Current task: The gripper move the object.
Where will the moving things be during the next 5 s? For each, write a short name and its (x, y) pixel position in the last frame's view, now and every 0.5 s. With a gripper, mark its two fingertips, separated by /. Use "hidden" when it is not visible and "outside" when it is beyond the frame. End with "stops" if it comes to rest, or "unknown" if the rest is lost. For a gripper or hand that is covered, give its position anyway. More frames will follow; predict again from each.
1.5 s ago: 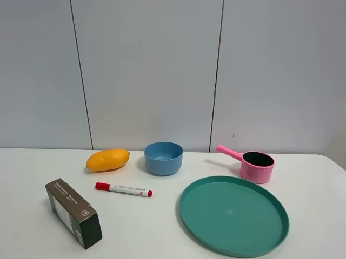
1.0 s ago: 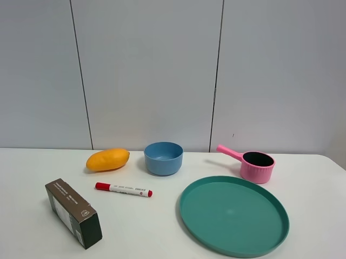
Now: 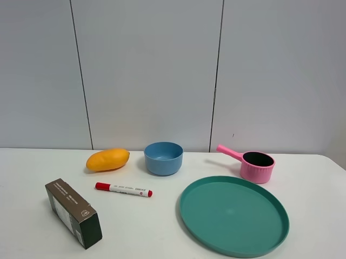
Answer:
black robot gripper: outside outside outside outside (224, 67)/(256, 64) (174, 70)/(207, 65) (139, 104)/(170, 92) (124, 151)/(151, 130) (113, 172)/(138, 148) (113, 185)/(136, 160) (116, 184)/(139, 160)

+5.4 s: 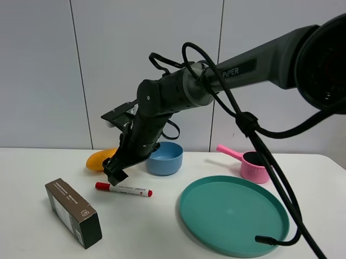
red and white marker pen: (124, 189) (124, 189) (124, 189) (124, 189) (124, 189) (124, 190) (125, 190) (125, 186) (129, 160) (144, 128) (159, 97)
black robot gripper: (112, 183)/(138, 160) (118, 185)/(138, 162) (124, 187)/(139, 163) (119, 201)/(135, 175) (111, 208)/(131, 182) (114, 204)/(128, 185) (116, 200)/(125, 188) (117, 191)/(123, 185) (132, 165)/(136, 159) (148, 133)/(152, 127) (163, 103)/(168, 97)

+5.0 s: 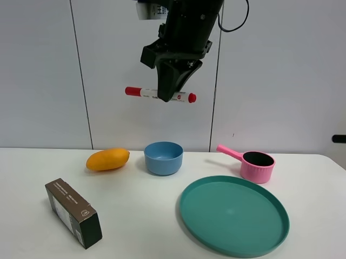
red and white marker pen: (161, 95) (199, 126) (269, 166) (273, 178) (250, 187) (240, 199) (237, 208) stops
black robot gripper: (164, 100)/(169, 94) (202, 132)/(207, 126) (271, 173)/(274, 166) (274, 186)/(277, 178) (245, 192)/(251, 186) (232, 207)/(238, 200) (229, 215)/(236, 207) (226, 213)/(239, 198) (229, 183)/(248, 169) (285, 171)/(299, 157) outside

